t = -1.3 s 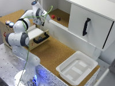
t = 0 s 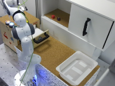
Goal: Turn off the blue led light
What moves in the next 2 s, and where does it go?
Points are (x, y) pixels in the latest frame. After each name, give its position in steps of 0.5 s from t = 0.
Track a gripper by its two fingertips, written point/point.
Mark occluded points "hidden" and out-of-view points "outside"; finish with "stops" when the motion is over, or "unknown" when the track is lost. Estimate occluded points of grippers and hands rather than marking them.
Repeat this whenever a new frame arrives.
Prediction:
gripper: (17, 15)/(10, 16) (13, 16)/(9, 17) (11, 19)/(10, 19) (13, 19)/(13, 19) (13, 19)/(13, 19)

